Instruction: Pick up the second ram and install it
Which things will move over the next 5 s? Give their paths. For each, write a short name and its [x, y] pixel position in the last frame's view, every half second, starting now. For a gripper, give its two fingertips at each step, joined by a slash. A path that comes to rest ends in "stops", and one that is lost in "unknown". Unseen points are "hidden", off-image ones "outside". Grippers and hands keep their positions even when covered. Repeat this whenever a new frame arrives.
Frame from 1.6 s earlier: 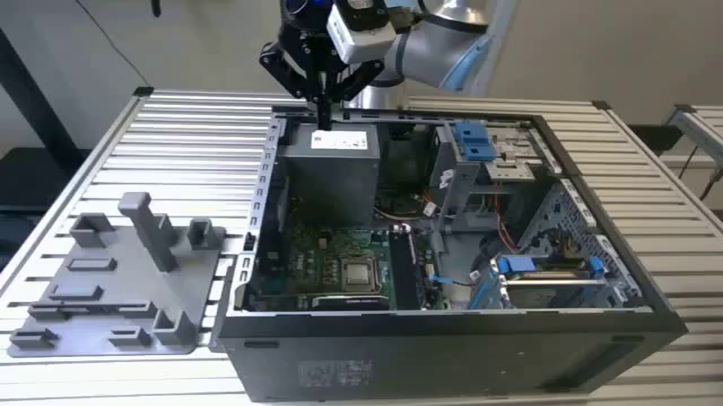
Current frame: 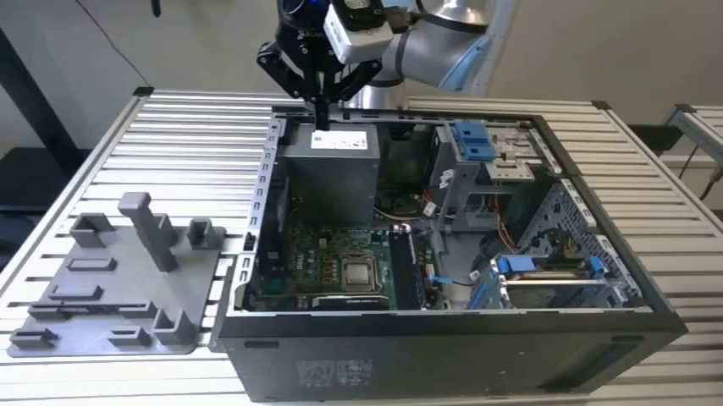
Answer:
gripper: [324, 124]/[324, 124] [319, 124]/[318, 124] [315, 124]/[314, 124] [311, 125]/[311, 125] [308, 125]/[307, 125] [304, 125]/[303, 125] [300, 125]/[299, 125] [295, 125]/[295, 125] [291, 126]/[291, 126] [286, 126]/[286, 126] [281, 126]/[280, 126]

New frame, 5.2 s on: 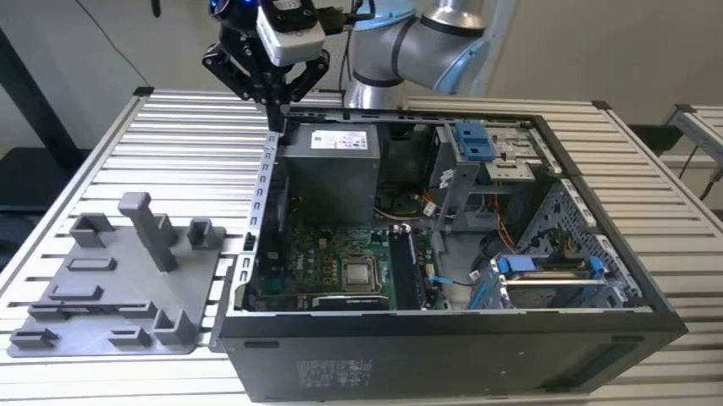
gripper: [279, 126]/[278, 126] [274, 126]/[273, 125] [270, 125]/[269, 125] [266, 125]/[266, 125] [262, 125]/[262, 125] [259, 126]/[259, 125] [256, 126]/[255, 126] [253, 126]/[252, 126] [250, 126]/[249, 126] [247, 126]/[246, 126] [243, 126]/[243, 126]

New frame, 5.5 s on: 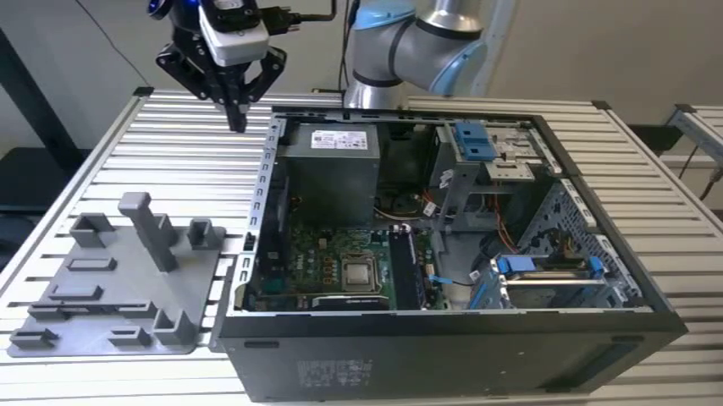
gripper: [240, 126]/[240, 126] [237, 126]/[236, 126] [234, 126]/[233, 126] [231, 126]/[230, 126] [228, 126]/[228, 126] [225, 126]/[225, 126] [222, 126]/[222, 126] [219, 126]/[219, 126] [216, 126]/[216, 126] [213, 126]/[213, 126] [210, 126]/[210, 126]

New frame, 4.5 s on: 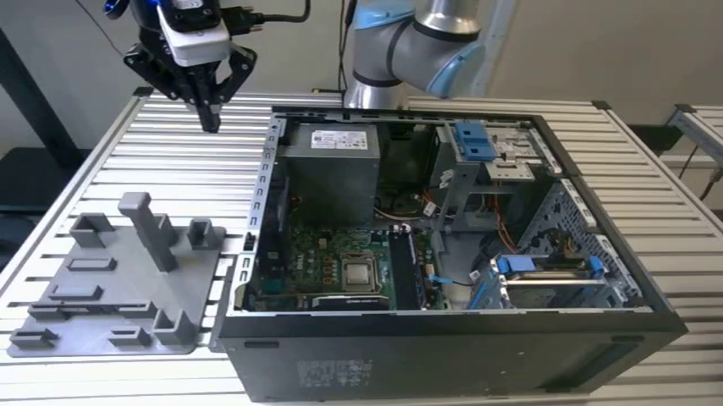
gripper: [213, 126]/[213, 126] [210, 126]/[210, 126] [207, 126]/[207, 126] [204, 126]/[204, 126] [201, 126]/[201, 126] [198, 126]/[198, 126] [195, 126]/[194, 126] [191, 126]/[191, 126] [187, 126]/[187, 126] [179, 126]/[178, 126] [171, 126]/[170, 126]

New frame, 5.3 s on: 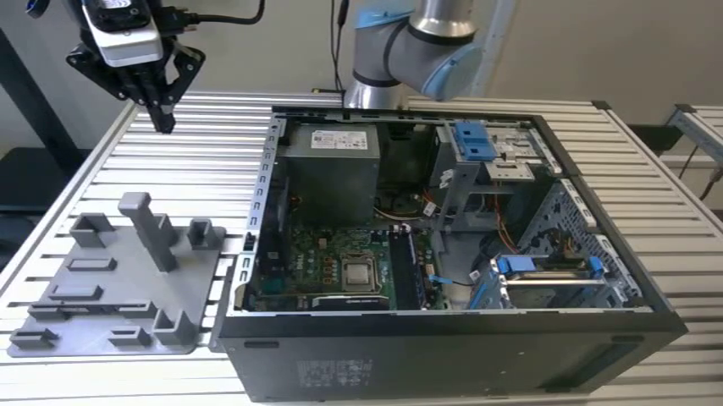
gripper: [166, 126]/[166, 126] [157, 126]/[156, 126] [148, 126]/[147, 126] [138, 127]/[138, 127] [119, 127]/[118, 127] [98, 128]/[97, 128] [78, 128]/[78, 128] [68, 129]/[67, 129] [65, 131]/[65, 131] [60, 140]/[60, 140] [54, 151]/[53, 151]

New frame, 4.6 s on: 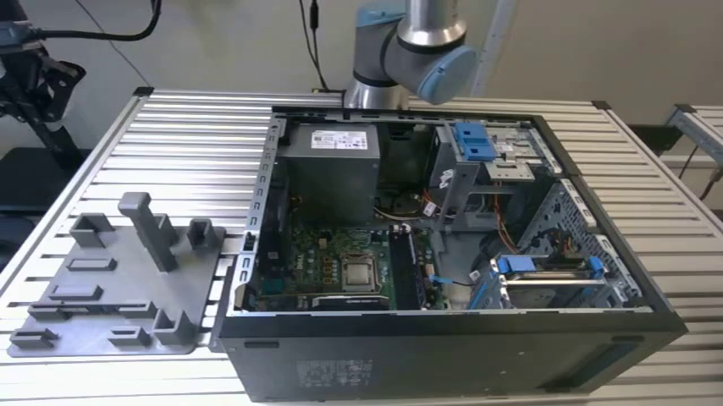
gripper: [59, 142]/[58, 142] [53, 153]/[52, 153] [45, 165]/[45, 165] [37, 178]/[37, 178] [29, 192]/[29, 192] [22, 204]/[21, 204] [19, 209]/[18, 209] stops

